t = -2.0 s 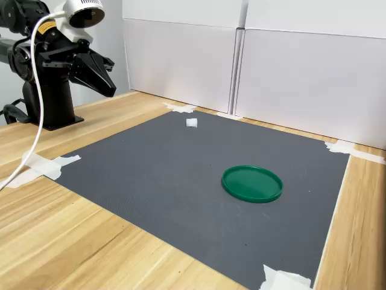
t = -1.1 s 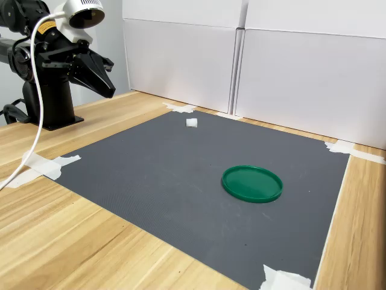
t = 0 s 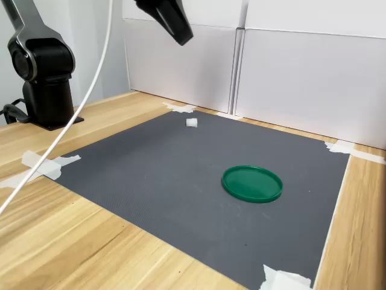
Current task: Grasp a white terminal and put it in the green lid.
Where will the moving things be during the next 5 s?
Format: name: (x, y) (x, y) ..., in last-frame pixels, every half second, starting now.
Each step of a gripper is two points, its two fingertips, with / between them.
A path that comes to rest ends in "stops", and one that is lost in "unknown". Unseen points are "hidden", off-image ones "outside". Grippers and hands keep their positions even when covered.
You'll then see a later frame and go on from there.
white terminal block: (192, 123) (192, 123) (192, 123) (192, 123) (192, 123) (192, 123) (192, 123) (192, 123) (192, 123) (191, 122) (188, 114)
gripper: (191, 43)/(191, 43) (205, 60)/(205, 60) (203, 65)/(204, 65) (190, 71)/(211, 71) (172, 88)/(196, 92) (171, 109)/(195, 116) (177, 120)/(200, 128) (180, 117)/(202, 126) (182, 117)/(203, 126) (185, 120)/(198, 126) (181, 120)/(192, 126)

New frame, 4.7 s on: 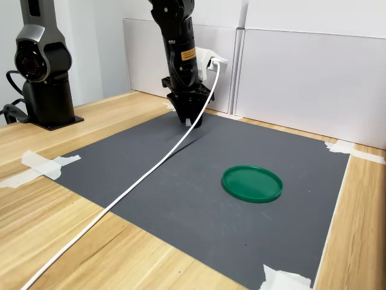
white terminal block: (191, 122) (187, 108) (194, 93) (216, 88) (240, 109) (256, 130) (255, 141) (250, 156) (247, 161) (249, 174) (252, 186)
gripper: (185, 120)/(197, 126) (178, 112)/(190, 118) (188, 87)/(200, 91) (213, 86)/(224, 88) (243, 105)/(255, 108) (248, 137)/(259, 147) (251, 142)/(263, 152) (246, 153)/(256, 163) (247, 158)/(257, 169) (245, 160)/(256, 171) (250, 157)/(260, 170)

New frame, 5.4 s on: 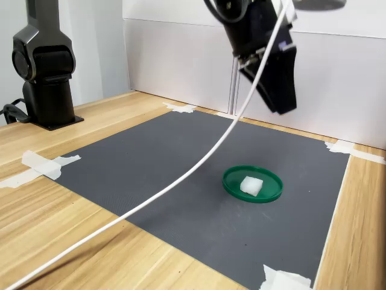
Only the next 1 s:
gripper: (278, 107)/(285, 109) outside outside

